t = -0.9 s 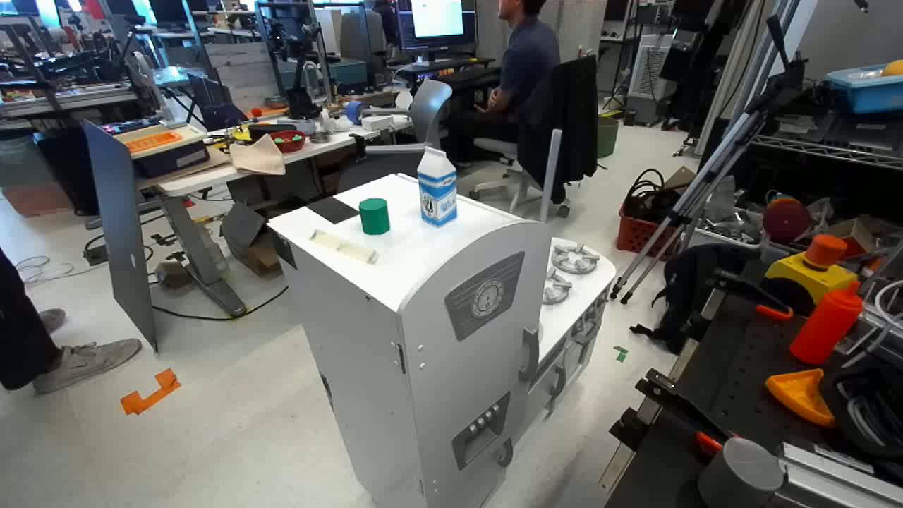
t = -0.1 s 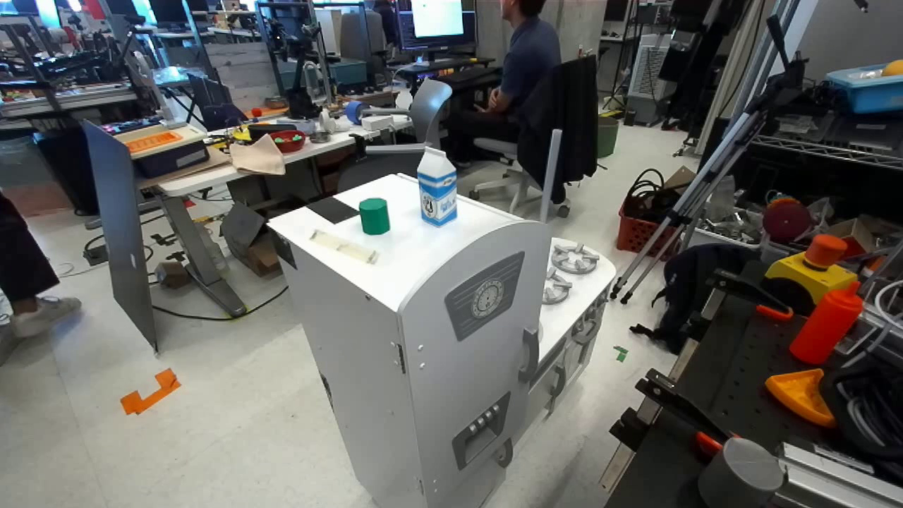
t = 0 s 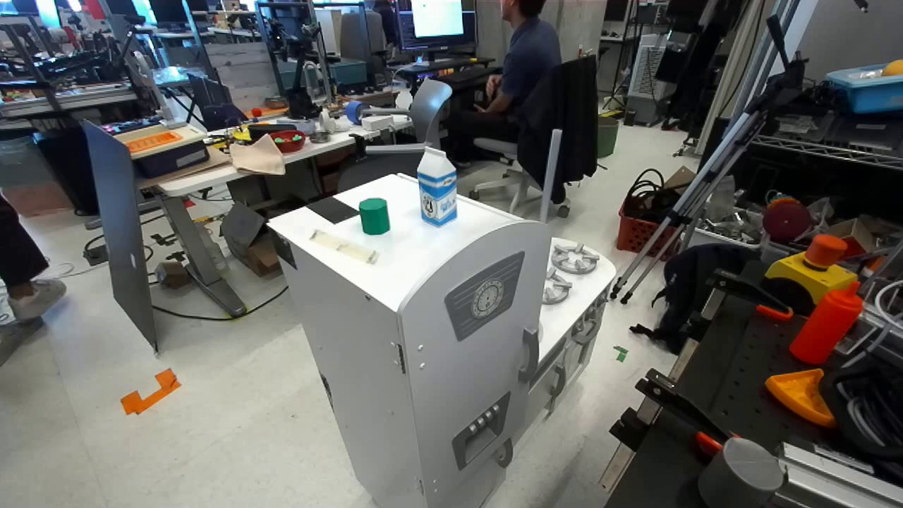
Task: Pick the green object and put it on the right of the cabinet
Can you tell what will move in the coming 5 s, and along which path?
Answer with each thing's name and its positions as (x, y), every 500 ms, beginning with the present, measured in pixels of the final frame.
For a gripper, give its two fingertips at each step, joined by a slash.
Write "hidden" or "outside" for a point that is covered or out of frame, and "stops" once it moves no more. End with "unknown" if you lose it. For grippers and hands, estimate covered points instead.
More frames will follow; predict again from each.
green cylinder: (374, 216) (374, 216) (374, 216) (374, 216) (373, 216) (369, 216) (360, 214) (357, 177) (363, 134) (423, 114) hidden
gripper: (694, 75)/(669, 81) (609, 76)/(563, 72) (500, 111)/(434, 105) (426, 158)/(353, 152) (404, 204)/(336, 197) (380, 213)/(319, 197) (376, 222)/(340, 212) (374, 218)/(348, 212) (375, 142)/(347, 133) (442, 115)/(420, 107) (454, 175)/(433, 170)

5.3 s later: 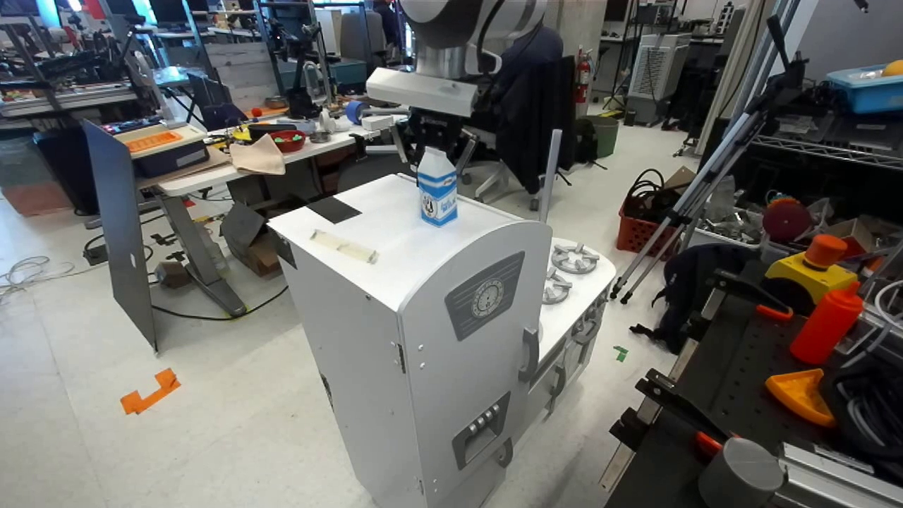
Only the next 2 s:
gripper: (444, 189)/(422, 185) (433, 190)/(411, 186) (434, 184)/(395, 180) (426, 152)/(374, 144) (427, 114)/(372, 103)

